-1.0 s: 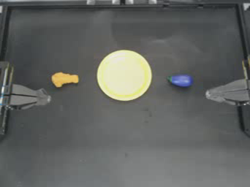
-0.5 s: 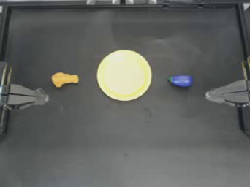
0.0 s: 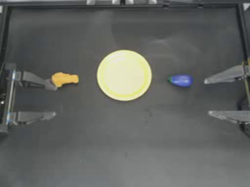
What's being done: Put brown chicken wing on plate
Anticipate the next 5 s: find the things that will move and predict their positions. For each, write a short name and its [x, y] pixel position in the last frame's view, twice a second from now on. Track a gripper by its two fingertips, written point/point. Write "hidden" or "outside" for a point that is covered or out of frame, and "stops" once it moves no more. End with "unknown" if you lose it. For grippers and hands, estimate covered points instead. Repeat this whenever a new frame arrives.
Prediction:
brown chicken wing: [64, 79] [64, 79] [64, 79] [64, 79] [64, 79] [65, 79] [65, 78] [87, 65] [114, 73] [121, 75] [125, 75]
left gripper: [57, 89]/[55, 114] [51, 61]/[55, 87] [52, 57]/[57, 80] [58, 66]/[63, 87] [61, 66]/[65, 88] [63, 70]/[66, 89] [64, 74]/[66, 85] [86, 63]/[87, 73] [112, 69]/[112, 80] [120, 71]/[120, 81] [125, 70]/[124, 80]

